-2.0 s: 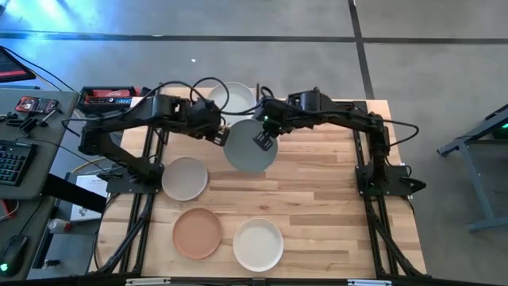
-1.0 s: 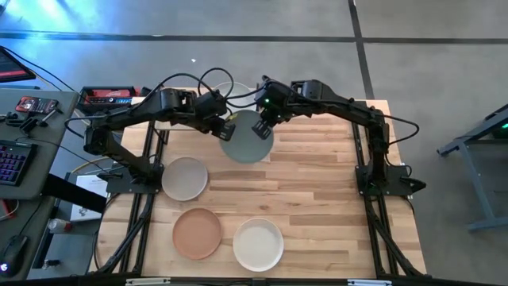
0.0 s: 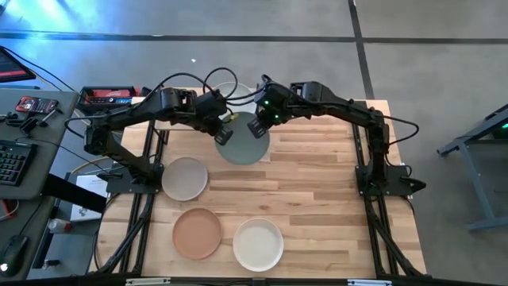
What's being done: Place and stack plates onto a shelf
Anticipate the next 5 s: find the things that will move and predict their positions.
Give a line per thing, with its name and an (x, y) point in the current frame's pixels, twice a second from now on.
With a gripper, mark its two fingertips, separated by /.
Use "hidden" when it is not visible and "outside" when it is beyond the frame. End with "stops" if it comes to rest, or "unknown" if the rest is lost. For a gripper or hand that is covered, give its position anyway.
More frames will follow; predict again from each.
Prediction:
green plate: (242, 138) (225, 139) (211, 124) (193, 98) (195, 96) (187, 95) (178, 94) (171, 100) (175, 106) (179, 107) (181, 107)
robot's left gripper: (220, 127)/(220, 127) (203, 127)/(203, 127) (190, 111)/(190, 111) (167, 95)/(167, 95) (171, 97)/(171, 97) (164, 102)/(164, 102) (146, 99)/(146, 99) (148, 110)/(148, 110) (152, 116)/(152, 116) (157, 116)/(157, 116) (159, 117)/(159, 117)
robot's right gripper: (260, 119)/(261, 117) (257, 122)/(263, 119) (260, 122)/(265, 117) (265, 118)/(269, 112) (268, 112)/(271, 106) (271, 108)/(273, 102) (271, 108)/(273, 101) (271, 109)/(273, 103) (272, 110)/(274, 104) stops

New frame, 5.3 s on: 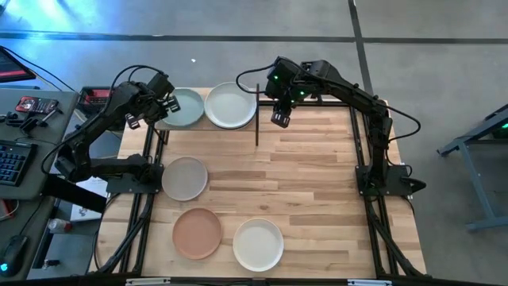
robot's left gripper: (158, 117)/(160, 116) (162, 121)/(164, 120) (167, 129)/(169, 129) (174, 142)/(176, 143) (184, 151)/(185, 152) (193, 170)/(194, 172) (193, 190)/(194, 192) (191, 206)/(191, 208) (195, 212)/(194, 215) (196, 208)/(196, 212) (194, 206)/(194, 210)
robot's right gripper: (275, 112)/(277, 106) (277, 113)/(279, 107) (272, 124)/(275, 119) (267, 166)/(269, 160) (262, 203)/(264, 197) (267, 219)/(269, 213) stops

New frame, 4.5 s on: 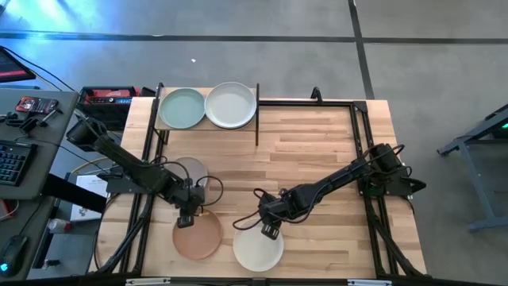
terracotta pink plate: (197, 234) (197, 234) (197, 229) (197, 224) (197, 214) (193, 172) (188, 137) (178, 110) (179, 105) (181, 101) (183, 101)
robot's left gripper: (196, 208)/(196, 212) (194, 206)/(194, 210) (193, 209)/(193, 211) (193, 212)/(193, 212) (187, 192)/(187, 192) (173, 156)/(173, 156) (165, 132)/(165, 132) (150, 114)/(151, 114) (151, 105)/(151, 105) (157, 105)/(157, 105) (159, 105)/(159, 105)
robot's right gripper: (267, 221)/(270, 215) (267, 220)/(270, 215) (267, 220)/(270, 214) (266, 219)/(269, 213) (263, 210)/(266, 204) (252, 192)/(254, 186) (250, 161)/(251, 154) (255, 149)/(255, 142) (261, 142)/(261, 135) (265, 141)/(265, 135) (266, 142)/(266, 135)

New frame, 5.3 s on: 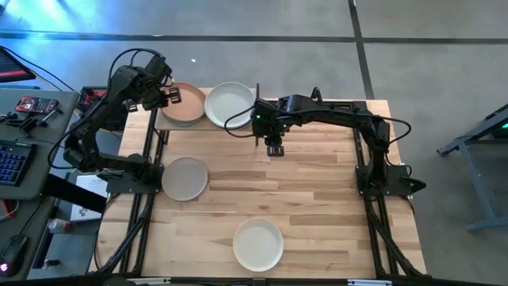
robot's left gripper: (159, 106)/(162, 106) (154, 112)/(159, 112) (171, 113)/(175, 113) (176, 116)/(179, 116) (178, 116)/(182, 116) (180, 116)/(184, 116) (180, 109)/(184, 109) (174, 139)/(177, 140) (185, 162)/(187, 164) (192, 175)/(193, 178) (201, 184)/(202, 187)
robot's right gripper: (266, 142)/(266, 135) (267, 142)/(266, 135) (267, 142)/(266, 135) (267, 142)/(266, 135) (267, 142)/(266, 135) (267, 142)/(267, 136) (266, 143)/(267, 137) (263, 165)/(265, 159) (257, 193)/(260, 187) (262, 214)/(264, 207) (267, 218)/(269, 212)

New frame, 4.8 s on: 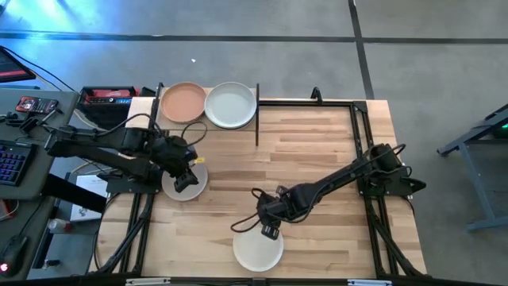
cream white plate: (258, 245) (258, 245) (258, 245) (258, 245) (254, 243) (246, 231) (241, 215) (239, 209) (237, 210) (235, 208) (233, 207)
robot's left gripper: (197, 180)/(198, 183) (206, 189)/(206, 192) (213, 194)/(214, 197) (215, 195)/(216, 198) (216, 193)/(217, 197) (216, 191)/(218, 194) (218, 189)/(219, 191) stops
robot's right gripper: (266, 218)/(268, 211) (266, 220)/(268, 214) (267, 220)/(269, 214) (267, 224)/(270, 218) (267, 222)/(267, 222) (260, 211)/(260, 211) (256, 193)/(256, 193) (255, 189)/(255, 189) stops

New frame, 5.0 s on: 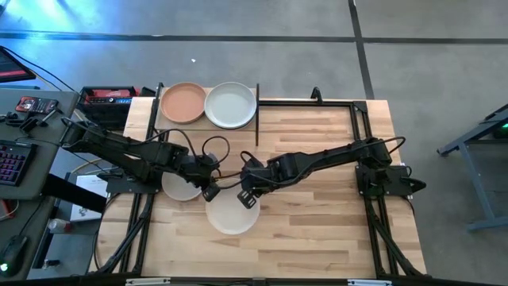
cream white plate: (233, 207) (221, 206) (212, 179) (203, 136) (183, 95) (177, 91) (182, 95) (183, 97) stops
robot's left gripper: (218, 188)/(218, 188) (209, 190)/(209, 190) (198, 167)/(198, 167) (182, 131)/(182, 131) (158, 99)/(158, 99) (151, 96)/(152, 96) (158, 99)/(159, 98) (159, 99)/(159, 99) (162, 102)/(162, 102) (164, 104)/(166, 103) (160, 106)/(165, 105)
robot's right gripper: (251, 188)/(251, 188) (248, 184)/(253, 179) (250, 170)/(254, 165) (256, 156)/(259, 149) (266, 141)/(268, 134) (272, 136)/(274, 130) stops

